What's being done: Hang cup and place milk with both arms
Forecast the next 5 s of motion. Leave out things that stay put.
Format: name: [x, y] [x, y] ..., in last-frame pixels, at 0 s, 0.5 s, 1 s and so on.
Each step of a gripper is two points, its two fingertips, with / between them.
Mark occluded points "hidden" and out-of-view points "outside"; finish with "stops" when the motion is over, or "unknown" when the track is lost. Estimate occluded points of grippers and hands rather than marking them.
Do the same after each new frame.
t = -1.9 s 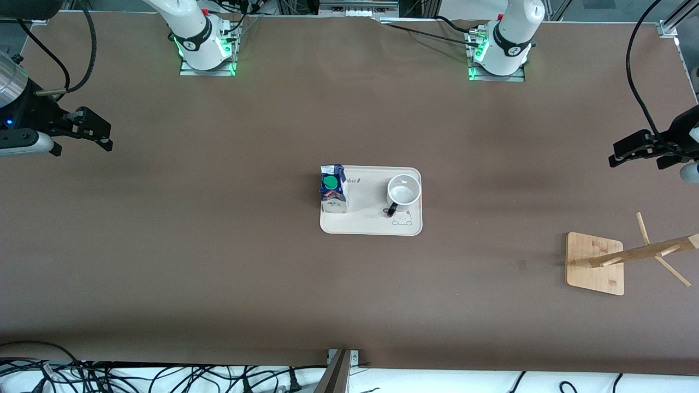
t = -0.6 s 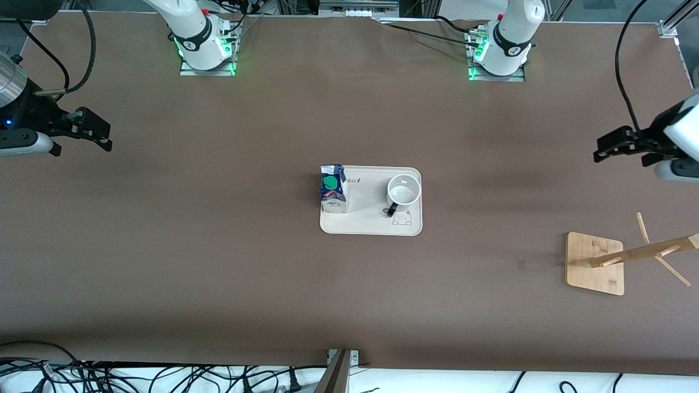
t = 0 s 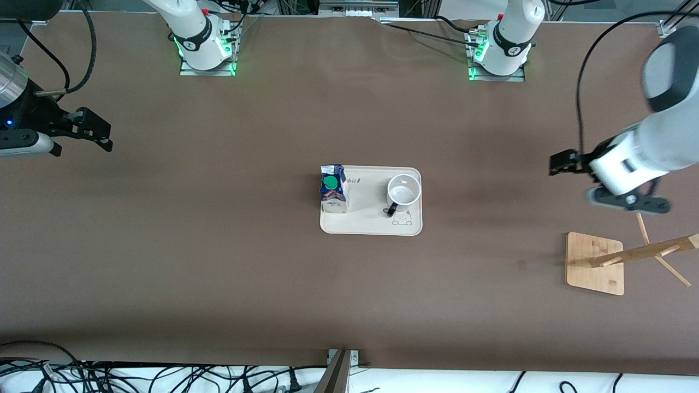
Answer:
white smiley cup: [403, 192] [403, 192] [403, 192] [403, 192] [403, 192] [403, 192] [403, 192] [404, 191] [404, 190] [446, 203] [515, 218]
robot's left gripper: [553, 171]/[594, 178] [493, 191]/[528, 201] [442, 193]/[472, 207] [406, 187]/[433, 204] [389, 174]/[417, 187] [379, 172]/[406, 184] [380, 173]/[407, 185] [386, 174]/[395, 178] [389, 178]/[391, 179] [401, 183]/[403, 184] [507, 205]/[510, 206]
robot's right gripper: [62, 153]/[108, 148] [81, 169]/[125, 165] [110, 182]/[151, 176] [112, 190]/[152, 185] [113, 190]/[153, 185] [113, 190]/[153, 185] [113, 190]/[153, 185] [113, 190]/[153, 184] [115, 190]/[155, 184] [119, 190]/[158, 184] [190, 180]/[226, 175]

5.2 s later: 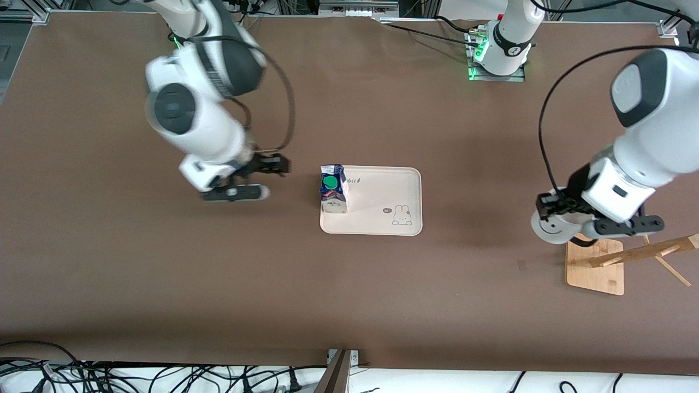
white smiley cup: [558, 226] [606, 260] [618, 256] [624, 240] [646, 240] [655, 262] [651, 266] [644, 259] [641, 252] stops
blue and white milk carton: [334, 189] [334, 189] [334, 189] [333, 192] [282, 201] [213, 206] [191, 205] [186, 204] stops
robot's left gripper: [538, 216]/[541, 216] [587, 249]/[590, 249] [600, 243]/[603, 244] [606, 229]/[609, 229] [626, 227]/[629, 227] [630, 225]/[644, 228] [636, 185]/[676, 194] [625, 165]/[673, 173] [620, 158]/[668, 165] [614, 159]/[662, 167] [616, 167]/[663, 173]
robot's right gripper: [242, 175]/[278, 173] [302, 170]/[336, 172] [319, 175]/[351, 177] [326, 180]/[340, 181] [288, 185]/[303, 185] [193, 200]/[207, 199] [170, 200]/[184, 199] [169, 199]/[190, 196] [157, 200]/[189, 196] [113, 192]/[149, 189] [76, 153]/[117, 148]

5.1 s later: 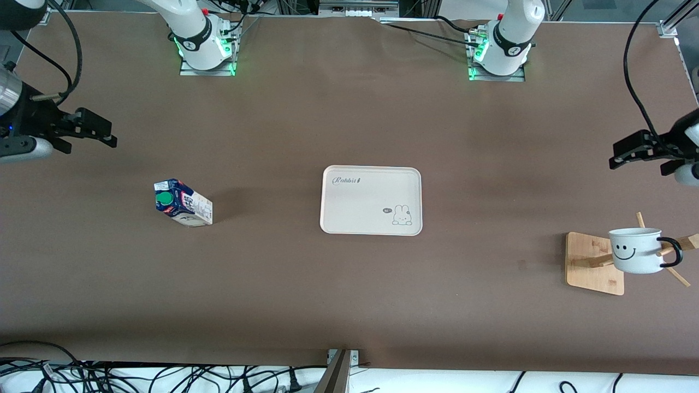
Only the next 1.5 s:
robot's left gripper: [612, 165]/[660, 171] [608, 154]/[657, 160] [615, 154]/[661, 156] [615, 153]/[662, 155]

